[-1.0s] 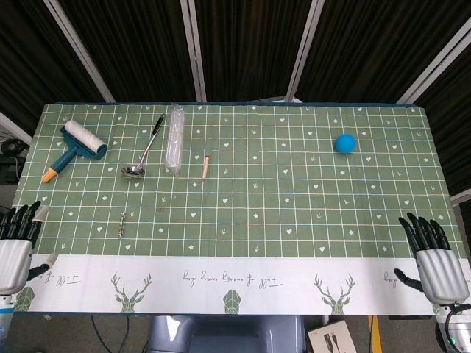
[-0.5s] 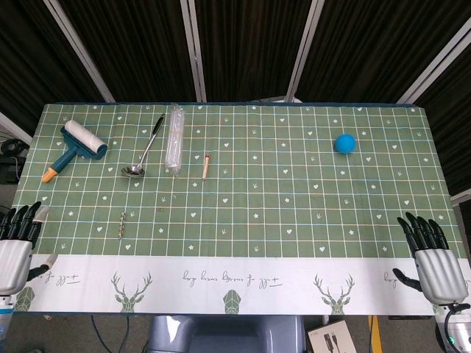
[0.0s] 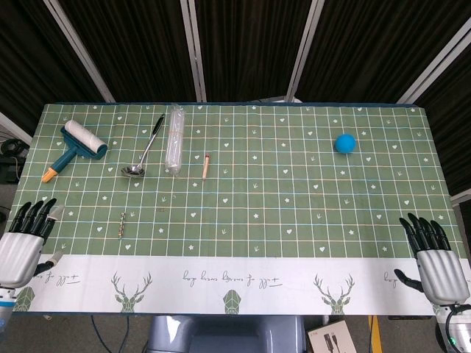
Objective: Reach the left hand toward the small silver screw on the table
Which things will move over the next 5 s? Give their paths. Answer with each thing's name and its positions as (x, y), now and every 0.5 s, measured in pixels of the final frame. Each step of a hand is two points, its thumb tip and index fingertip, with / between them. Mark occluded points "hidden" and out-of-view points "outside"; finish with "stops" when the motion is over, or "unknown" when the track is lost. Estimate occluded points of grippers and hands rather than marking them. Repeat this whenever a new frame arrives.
left robot hand: (61, 252)/(62, 207) (69, 238)/(80, 219) (86, 235)/(96, 224) (109, 236)/(119, 230) (119, 236)/(128, 231) (121, 237)/(130, 232) (124, 236)/(133, 231) (125, 238)/(133, 233) (122, 235)/(130, 230) (121, 228)/(130, 222) (121, 223)/(130, 216)

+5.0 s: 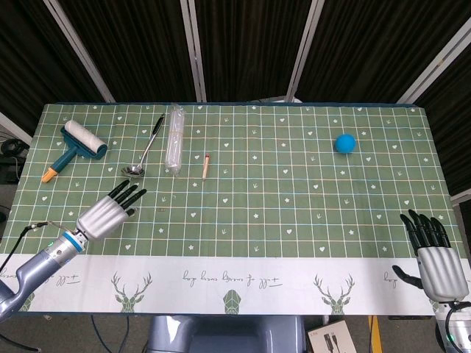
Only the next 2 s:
left robot hand: (121, 223)/(130, 216) (138, 217)/(144, 210) (146, 222)/(149, 213) (140, 223)/(143, 214) (139, 222)/(143, 213)

